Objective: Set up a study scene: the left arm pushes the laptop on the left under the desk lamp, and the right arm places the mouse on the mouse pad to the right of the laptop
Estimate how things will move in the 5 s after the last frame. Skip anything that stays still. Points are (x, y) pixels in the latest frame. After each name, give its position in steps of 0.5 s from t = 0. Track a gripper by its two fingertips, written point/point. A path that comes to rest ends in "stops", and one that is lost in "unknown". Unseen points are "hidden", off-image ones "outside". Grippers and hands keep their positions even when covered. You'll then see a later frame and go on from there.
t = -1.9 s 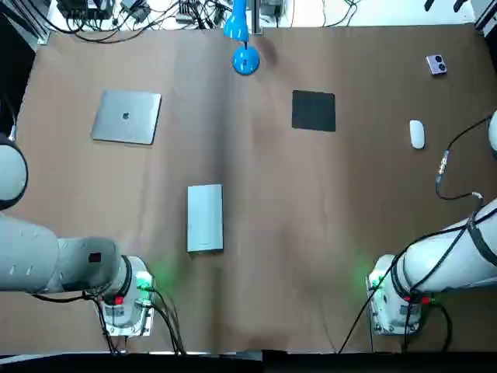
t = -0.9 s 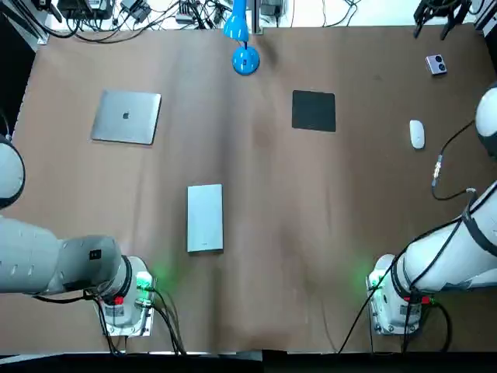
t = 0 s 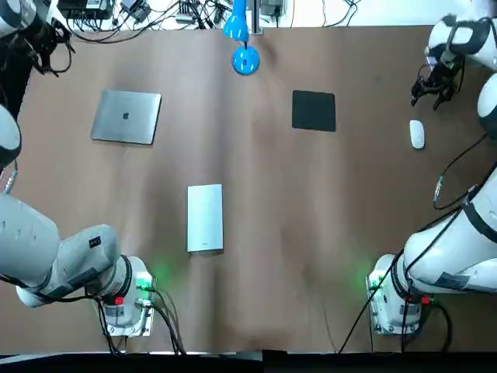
silver laptop: (127, 117) (127, 117) (127, 117) (127, 117) (127, 117) (127, 116) (131, 115) (139, 113) (149, 109) (161, 108) (173, 106)
white computer mouse: (417, 134) (417, 134) (417, 134) (417, 134) (417, 132) (411, 123) (386, 102) (355, 85) (330, 83) (319, 90) (318, 97)
left gripper: (57, 76)/(74, 51) (74, 97)/(81, 73) (86, 113)/(91, 91) (89, 123)/(93, 101) (90, 127)/(94, 105) (93, 128)/(98, 107) (97, 126)/(102, 107) (105, 125)/(110, 105) (116, 123)/(120, 104) (128, 122)/(133, 102) (142, 120)/(145, 100)
right gripper: (412, 106)/(435, 110) (408, 125)/(430, 129) (409, 131)/(431, 134) (409, 134)/(428, 136) (409, 133)/(426, 133) (404, 122)/(420, 123) (378, 100)/(394, 101) (347, 83)/(364, 85) (322, 81)/(338, 83) (311, 88)/(326, 91) (310, 95)/(326, 98)

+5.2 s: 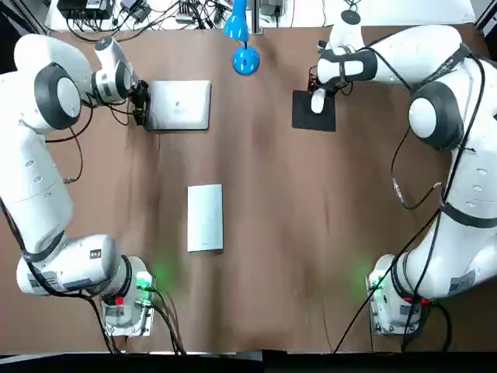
silver laptop: (178, 105) (199, 106) (219, 109) (236, 112) (246, 113) (248, 113) stops
left gripper: (147, 120)/(151, 99) (168, 121)/(170, 100) (187, 124)/(190, 104) (204, 127)/(206, 107) (214, 129)/(216, 109) (212, 122)/(214, 101) (208, 114)/(209, 91) (198, 105)/(201, 82) (176, 92)/(186, 71) (145, 72)/(165, 58) (127, 52)/(149, 43)
right gripper: (311, 97)/(326, 100) (309, 101)/(325, 105) (309, 103)/(325, 106) (308, 99)/(328, 103) (315, 80)/(336, 85) (346, 56)/(370, 60) (381, 30)/(407, 35) (403, 18)/(430, 22) (409, 21)/(437, 24) (414, 20)/(442, 24) (415, 18)/(443, 21)

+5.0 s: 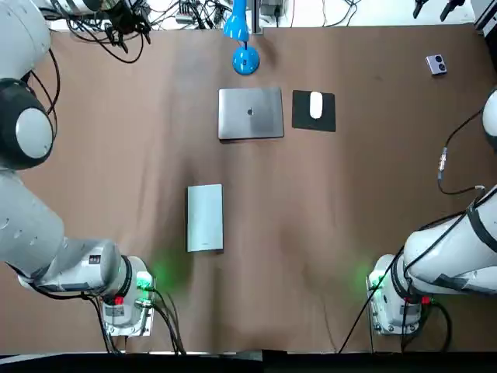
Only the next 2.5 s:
left gripper: (127, 52)/(149, 43) (114, 28)/(140, 23) (87, 20)/(110, 17) outside outside outside

